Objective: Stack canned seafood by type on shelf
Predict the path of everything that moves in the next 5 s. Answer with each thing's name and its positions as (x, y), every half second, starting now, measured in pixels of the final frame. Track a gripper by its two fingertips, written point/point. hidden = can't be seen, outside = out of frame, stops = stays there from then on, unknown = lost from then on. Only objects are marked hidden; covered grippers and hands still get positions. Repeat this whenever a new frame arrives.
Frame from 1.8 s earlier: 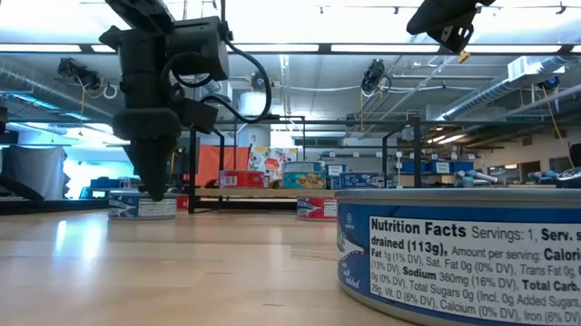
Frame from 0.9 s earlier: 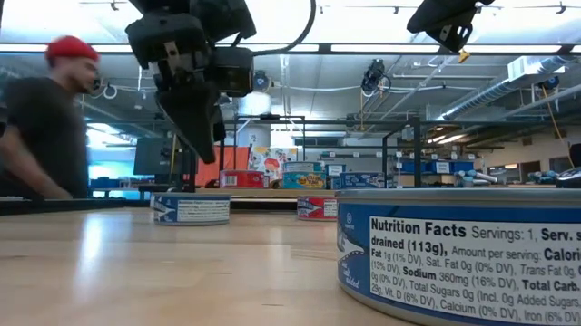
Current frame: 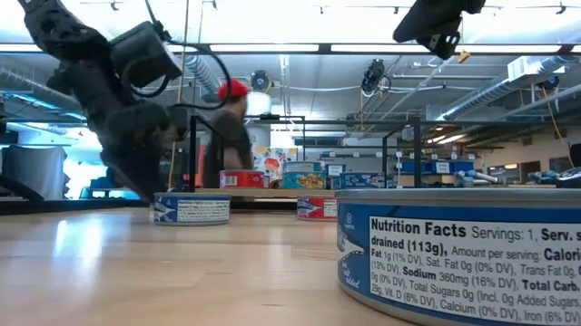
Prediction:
blue tuna can: (192, 209) (241, 212) (241, 212) (262, 213) (282, 215) (282, 204) (281, 177) (279, 175) (273, 179) (263, 186) (259, 186)
robot's left gripper: (164, 210)/(164, 210) (201, 203)/(201, 203) (221, 203)/(221, 203) (256, 202)/(256, 202) (248, 199)/(248, 199) (258, 211)/(258, 211) (264, 207)/(264, 207) (260, 210)/(260, 210) (252, 220)/(252, 220) (248, 229)/(248, 229) (248, 216)/(248, 216)
robot's right gripper: (397, 39)/(397, 40) (387, 55)/(387, 56) (383, 58)/(383, 59) (359, 103)/(359, 103) (354, 180)/(353, 181) (307, 210)/(307, 211) (293, 145)/(293, 146) (292, 135)/(292, 136) (283, 133)/(284, 134) (288, 148)/(289, 149) (285, 128)/(289, 137)

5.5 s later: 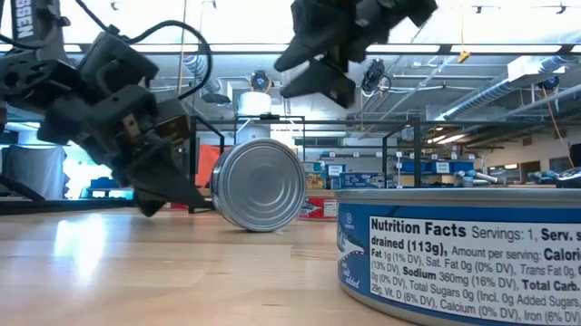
blue tuna can: (259, 186) (260, 186) (260, 186) (260, 186) (262, 186) (268, 186) (270, 186) (312, 99) (338, 120) (351, 155) (352, 155)
robot's right gripper: (278, 70)/(284, 96) (281, 91)/(276, 113) (282, 131)/(271, 147) (273, 138)/(262, 148) (262, 139)/(256, 150) (268, 150)/(263, 161) (273, 162)/(270, 167) (311, 92)/(312, 89) (335, 114)/(337, 109) (350, 153)/(349, 146) (351, 160)/(350, 152)

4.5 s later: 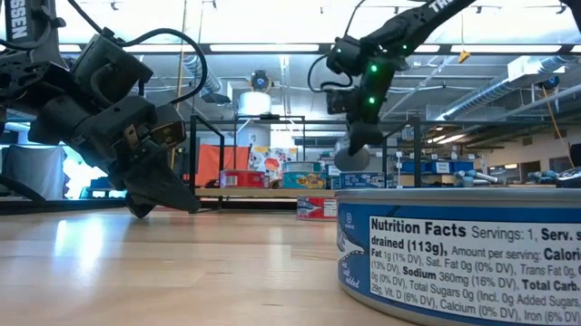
blue tuna can: (351, 155) (352, 155) (350, 168) stops
robot's left gripper: (196, 209)/(196, 209) (196, 209)/(196, 209) (196, 208)/(196, 208) (196, 208)/(196, 208) (220, 178)/(220, 178) (256, 156)/(256, 156) (296, 119)/(296, 119) (310, 143)/(310, 143) (312, 173)/(312, 172) (315, 187)/(312, 186) (314, 202)/(312, 206)
robot's right gripper: (350, 153)/(349, 146) (351, 160)/(350, 152) (349, 163)/(350, 154) (342, 150)/(344, 142) (308, 98)/(308, 98) (302, 74)/(302, 74) (365, 32)/(365, 32) (422, 40)/(422, 40) stops

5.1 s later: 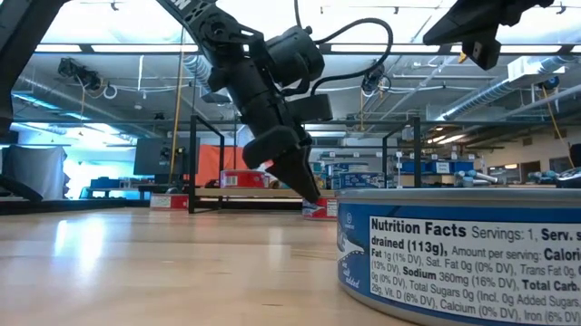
red tuna can: (324, 208) (325, 200) (342, 186) (336, 206) (335, 210) (338, 211) (342, 213) (345, 214) (339, 210) (315, 186) (316, 186)
robot's left gripper: (314, 202)/(313, 205) (316, 195)/(316, 195) (344, 146)/(344, 146) (342, 144)/(342, 144) (350, 154)/(350, 154) (311, 195)/(311, 195) (316, 183)/(316, 183) (328, 188)/(328, 188) (300, 212)/(300, 212) (319, 169)/(319, 168) (274, 106)/(274, 106)
robot's right gripper: (425, 43)/(425, 43) (419, 34)/(419, 34) (418, 32)/(418, 32) (418, 32)/(418, 32) (426, 59)/(426, 60) (426, 118)/(426, 119) (429, 120)/(429, 121) (418, 123)/(421, 132) (411, 185)/(412, 188) (396, 138)/(396, 139) (355, 88)/(355, 90)

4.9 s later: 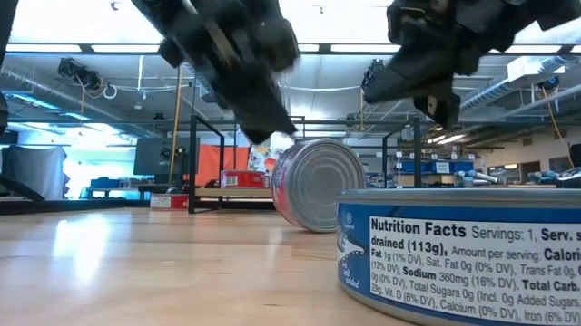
red tuna can: (319, 186) (307, 186) (311, 181) (359, 179) (383, 179) (367, 201) (360, 214) (362, 220) (354, 221) (330, 215) (330, 215)
blue tuna can with nutrition label: (477, 260) (477, 260) (480, 261) (485, 261) (490, 262) (495, 263) stops
robot's left gripper: (293, 133)/(293, 133) (312, 114)/(312, 114) (327, 135)/(327, 135) (266, 96)/(266, 96) (243, 134)/(243, 134) (249, 128)/(249, 128) (269, 148)/(269, 148) (313, 152)/(313, 152) (313, 171)/(313, 171) (319, 148)/(319, 148) (326, 157)/(326, 157)
robot's right gripper: (367, 100)/(367, 102) (368, 99)/(368, 100) (342, 177)/(343, 178) (344, 76)/(344, 79) (398, 110)/(398, 112) (378, 155)/(379, 156) (445, 148)/(444, 150) (431, 172)/(430, 174) (362, 202)/(363, 203) (358, 176)/(358, 177) (372, 131)/(372, 132)

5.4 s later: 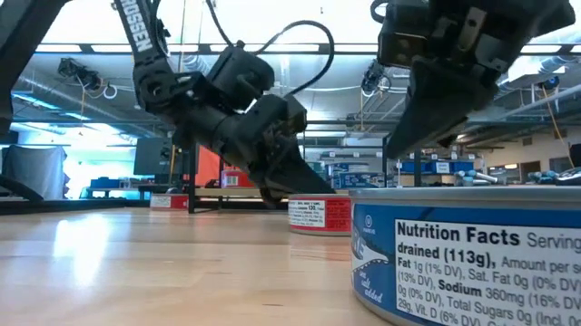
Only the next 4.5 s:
red tuna can: (330, 215) (331, 215) (328, 206) (322, 184) (319, 182) (319, 186) (319, 186) (320, 187) (330, 187) (339, 187)
robot's left gripper: (334, 197)/(334, 197) (339, 204)/(339, 204) (339, 203)/(339, 203) (340, 202)/(340, 202) (339, 200)/(339, 200) (333, 193)/(333, 193) (299, 150)/(299, 150) (258, 104)/(257, 94) (279, 119)/(279, 98) (323, 145)/(328, 131)
robot's right gripper: (390, 156)/(390, 157) (378, 209)/(378, 210) (353, 209)/(353, 209) (333, 158)/(334, 159) (305, 140)/(306, 142) (304, 140)/(304, 142) (303, 141)/(303, 143) (297, 142)/(298, 144) (307, 92)/(307, 93) (388, 60)/(388, 62)

